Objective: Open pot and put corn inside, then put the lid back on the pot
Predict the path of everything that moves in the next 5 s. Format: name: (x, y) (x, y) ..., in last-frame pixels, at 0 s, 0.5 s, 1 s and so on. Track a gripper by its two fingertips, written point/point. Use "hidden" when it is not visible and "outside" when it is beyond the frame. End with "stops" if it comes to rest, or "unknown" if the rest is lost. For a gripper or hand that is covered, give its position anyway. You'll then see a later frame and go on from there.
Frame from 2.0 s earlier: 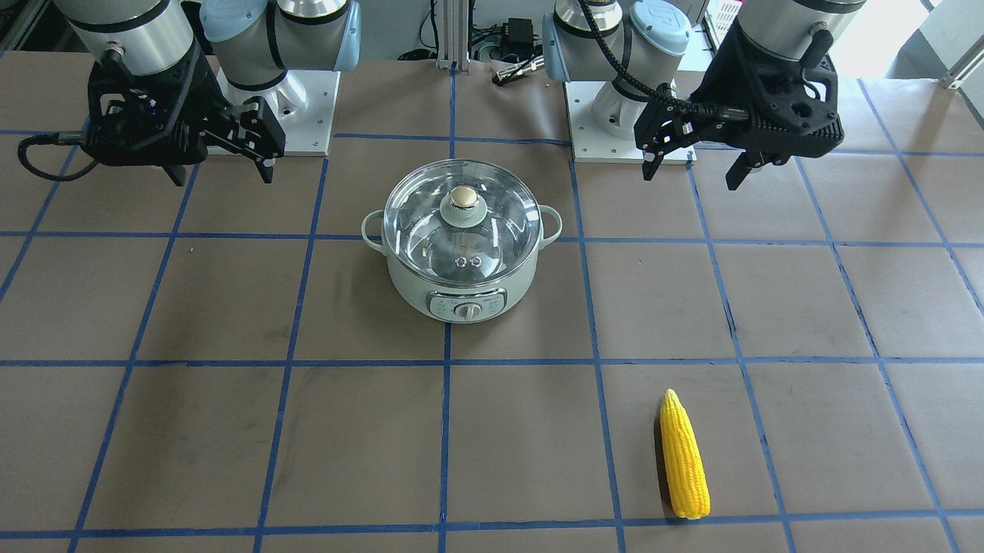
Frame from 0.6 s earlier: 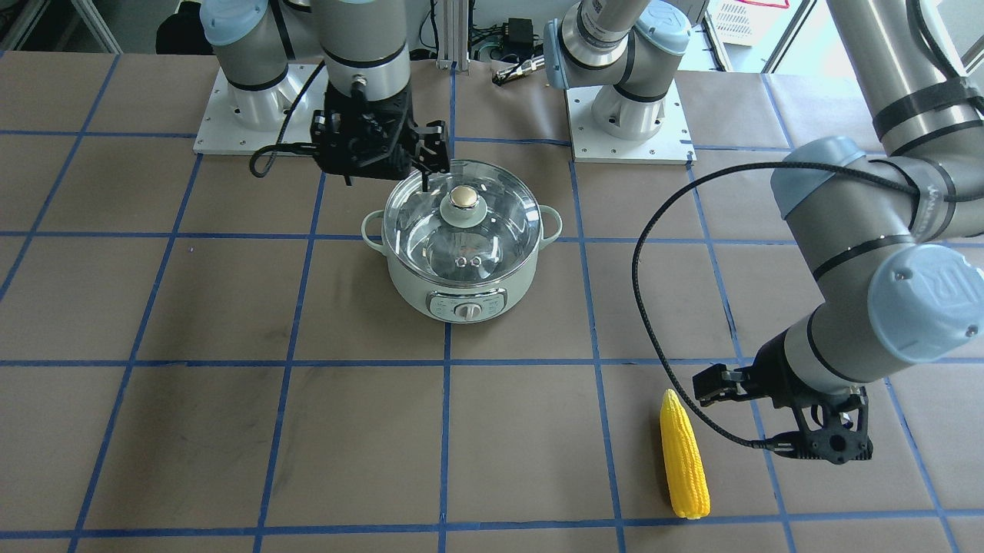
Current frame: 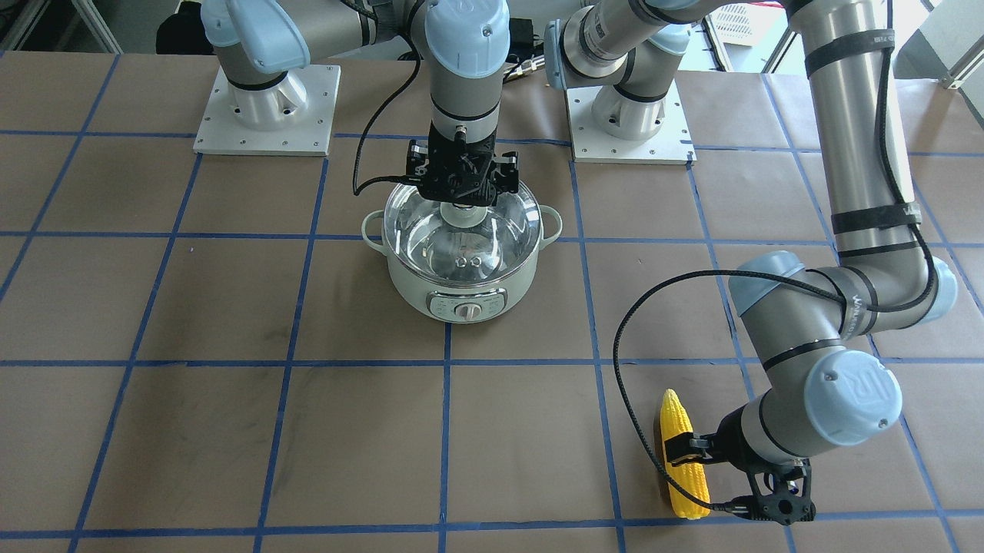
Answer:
glass pot lid with knob: (461, 220) (461, 220) (461, 220) (459, 221) (439, 215) (394, 210) (297, 210) (234, 210) stops
yellow corn cob: (683, 456) (680, 456) (683, 444) (687, 427) (676, 387) (646, 340) (578, 276) (522, 230) (490, 215) (470, 210) (471, 222)
robot's left gripper: (734, 461)/(675, 460) (689, 465)/(636, 461) (677, 464)/(645, 460) (675, 435)/(667, 434) (674, 417)/(670, 416) (648, 338)/(644, 338) (551, 255)/(548, 256) (491, 217)/(488, 218) (470, 198)/(466, 198) (466, 199)/(463, 199) (471, 204)/(459, 204)
robot's right gripper: (489, 205)/(430, 196) (487, 208)/(435, 199) (476, 209)/(445, 204) (475, 200)/(444, 195) (464, 179)/(431, 174) (402, 186)/(367, 181) (256, 183)/(215, 179) (242, 179)/(200, 175) stops

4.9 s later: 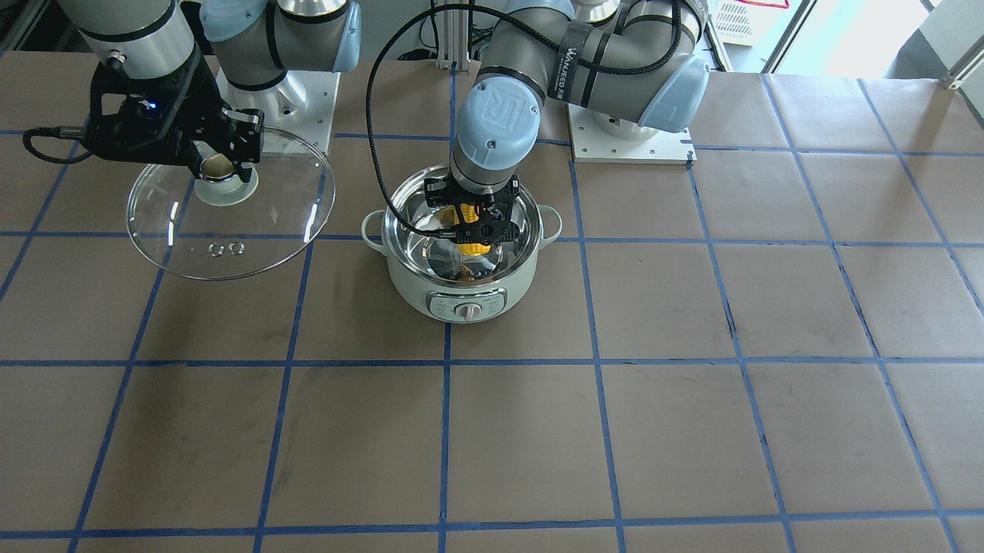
glass pot lid with knob: (231, 204) (232, 203) (234, 201) (236, 201) (318, 204) (413, 208) (440, 213) (458, 217) stops
yellow corn cob: (470, 220) (473, 233) (476, 243) stops
robot's left gripper: (468, 203)/(462, 204) (482, 206)/(448, 208) (486, 206)/(443, 208) (513, 201)/(453, 203) (640, 213)/(567, 218) (737, 214)/(659, 219) stops
robot's right gripper: (242, 174)/(201, 170) (243, 173)/(203, 168) (244, 172)/(203, 166) (249, 172)/(209, 167) (306, 175)/(268, 170) (430, 189)/(395, 183) (462, 194)/(429, 189) (477, 200)/(446, 195) stops

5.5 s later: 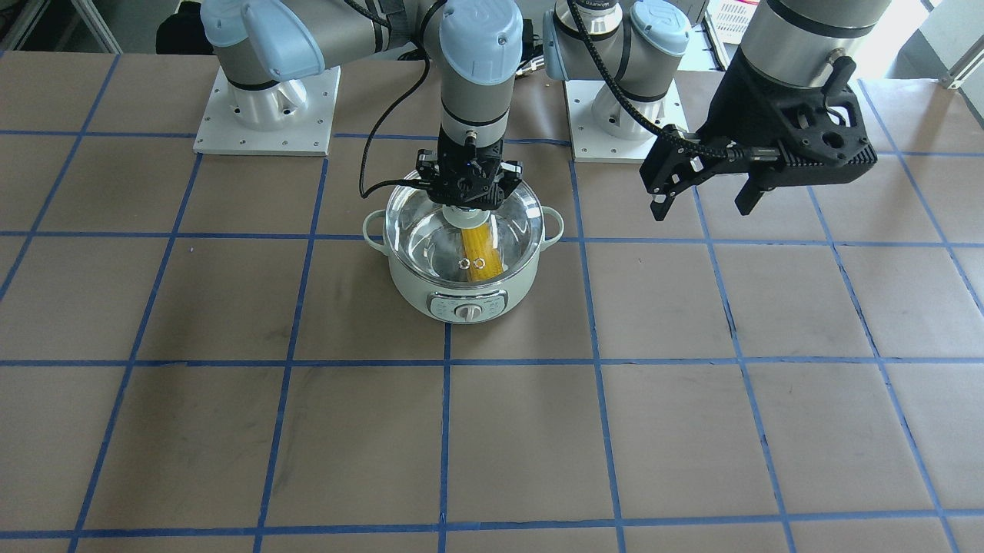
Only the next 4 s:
robot's right gripper: (479, 210)/(448, 205) (492, 212)/(436, 203) (486, 204)/(425, 195) (396, 195)/(322, 187) (307, 186)/(229, 178) (296, 166)/(216, 158) (296, 160)/(216, 152) stops

